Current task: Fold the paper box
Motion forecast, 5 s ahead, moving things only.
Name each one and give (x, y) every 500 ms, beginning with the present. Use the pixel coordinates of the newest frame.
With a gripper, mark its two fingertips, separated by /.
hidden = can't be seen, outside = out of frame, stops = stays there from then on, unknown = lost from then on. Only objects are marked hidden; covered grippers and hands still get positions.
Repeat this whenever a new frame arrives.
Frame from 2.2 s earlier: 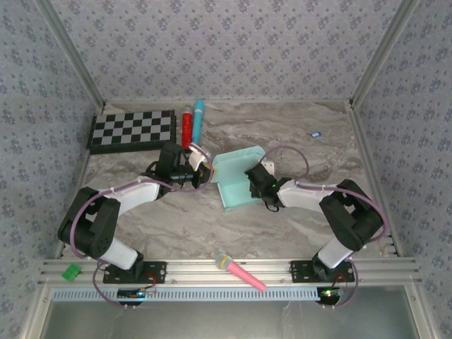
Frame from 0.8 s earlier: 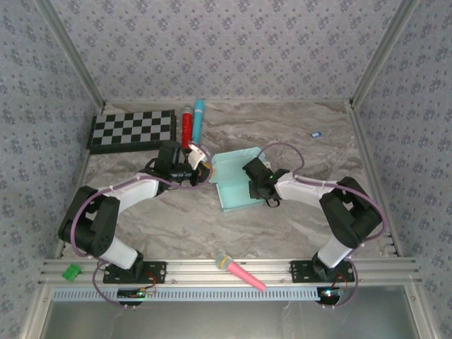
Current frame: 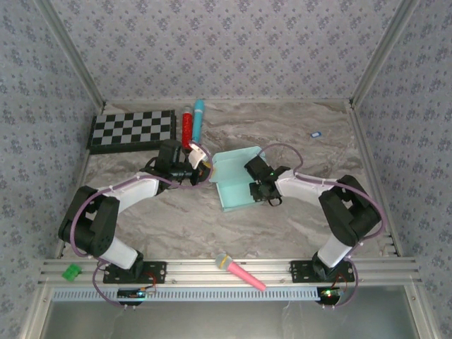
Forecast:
robot's left gripper: (214, 169)/(214, 170) (214, 169)/(214, 170) (213, 170)/(213, 170) (213, 170)/(213, 170) (215, 167)/(215, 167) (214, 161)/(218, 167) (211, 157)/(220, 169) (198, 151)/(210, 163) (152, 141)/(173, 145) (143, 152)/(166, 152) (142, 153)/(165, 153)
robot's right gripper: (259, 194)/(265, 193) (260, 193)/(263, 193) (261, 193)/(263, 193) (261, 193)/(263, 192) (258, 193)/(265, 192) (253, 189)/(264, 187) (255, 185)/(267, 184) (266, 179)/(280, 178) (288, 172)/(301, 173) (304, 154)/(315, 158) (307, 132)/(315, 135)

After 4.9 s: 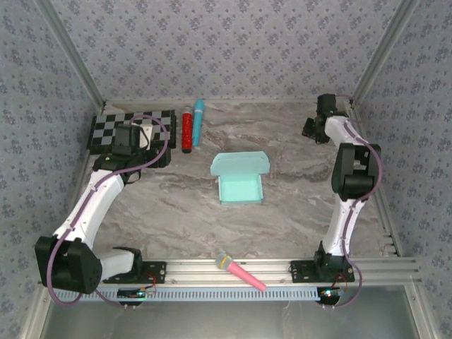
small blue USB stick: hidden (316, 134) hidden hidden hidden hidden (304, 148) (303, 149) hidden hidden hidden
robot's right gripper: (308, 134)/(315, 137) (307, 133)/(314, 135) (304, 135)/(312, 137) (305, 138)/(309, 138) (302, 152)/(306, 152) (300, 150)/(307, 151) (299, 142)/(306, 143) (300, 148)/(306, 149) (300, 151)/(306, 152) (303, 152)/(305, 152) (306, 153)/(306, 153)

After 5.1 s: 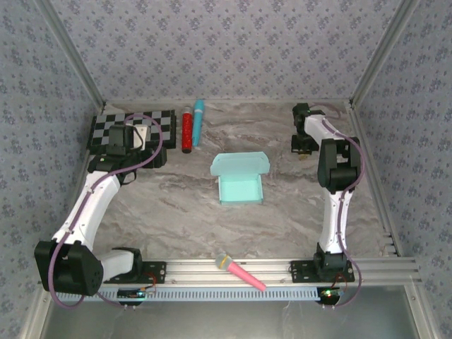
small blue USB stick: hidden hidden hidden (273, 155) (258, 172) hidden hidden hidden hidden hidden hidden
robot's right gripper: (306, 154)/(306, 154) (314, 152)/(314, 152) (313, 149)/(313, 149) (281, 157)/(281, 157) (257, 181)/(257, 181) (253, 182)/(253, 181) (254, 187)/(255, 187) (248, 188)/(249, 188) (240, 190)/(244, 188) (243, 185)/(246, 183) (254, 190)/(254, 189)

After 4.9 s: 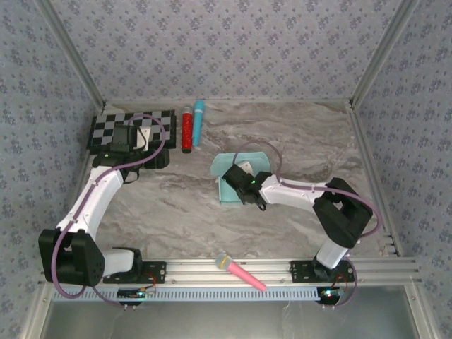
robot's left gripper: (142, 157)/(164, 156) (142, 157)/(164, 157) (144, 157)/(166, 156) (170, 155)/(190, 160) (190, 160)/(208, 169) (203, 160)/(219, 169) (208, 159)/(221, 167) (211, 162)/(221, 168) (211, 164)/(220, 168) (213, 165)/(218, 168) (212, 165)/(215, 167)
robot's right gripper: (253, 188)/(254, 187) (250, 190)/(251, 189) (246, 187)/(248, 186) (258, 172)/(262, 171) (269, 173)/(282, 171) (267, 173)/(278, 170) (263, 167)/(273, 163) (261, 165)/(269, 162) (261, 165)/(268, 163) stops

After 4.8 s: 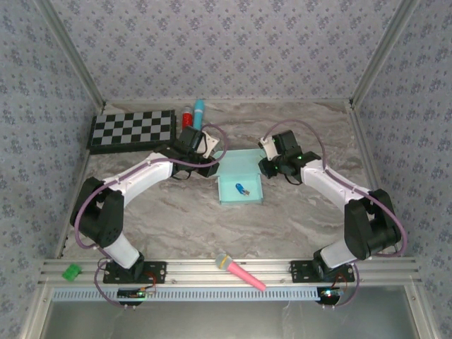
mint green paper box: (239, 175) (236, 171) (234, 165) (231, 160) (229, 157) (229, 155) (229, 156) stops
small blue USB stick: (242, 189) (240, 186) (235, 180) (233, 175) (231, 171) (232, 169) (232, 169) (232, 168) stops
robot's left gripper: (212, 165)/(216, 167) (211, 164)/(213, 165) (209, 156)/(211, 156) (207, 151)/(209, 151) (207, 145)/(209, 145) (206, 147)/(209, 148) (206, 148)/(210, 148) (207, 149)/(210, 149) stops
robot's right gripper: (263, 166)/(266, 164) (259, 162)/(261, 161) (256, 156)/(258, 155) (252, 152)/(254, 151) (249, 148)/(251, 147) (248, 147)/(251, 147) (247, 148)/(250, 148) (247, 149)/(249, 149) (247, 149)/(249, 149) (247, 151)/(249, 151) (247, 153)/(248, 153)

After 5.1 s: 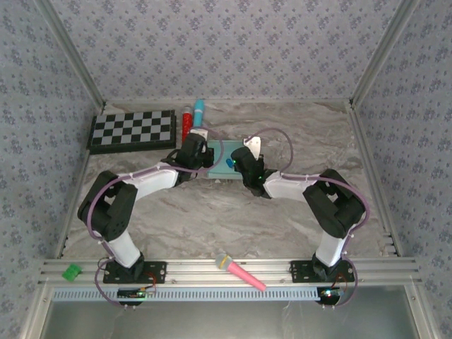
mint green paper box: (228, 160) (228, 162) (227, 166) stops
robot's left gripper: (209, 152)/(209, 152) (208, 156)/(208, 156) (207, 160)/(209, 160) (205, 171)/(209, 171) (203, 171)/(209, 172) (195, 174)/(208, 176) (169, 175)/(186, 175) (171, 149)/(189, 146) (188, 149)/(204, 146) (197, 156)/(211, 153) (198, 164)/(211, 161)
robot's right gripper: (247, 153)/(248, 153) (246, 158)/(248, 158) (245, 161)/(248, 161) (244, 164)/(249, 164) (245, 168)/(252, 167) (253, 173)/(262, 173) (275, 168)/(285, 169) (261, 141)/(272, 142) (245, 144)/(255, 145) (242, 150)/(252, 151) (240, 156)/(250, 156)

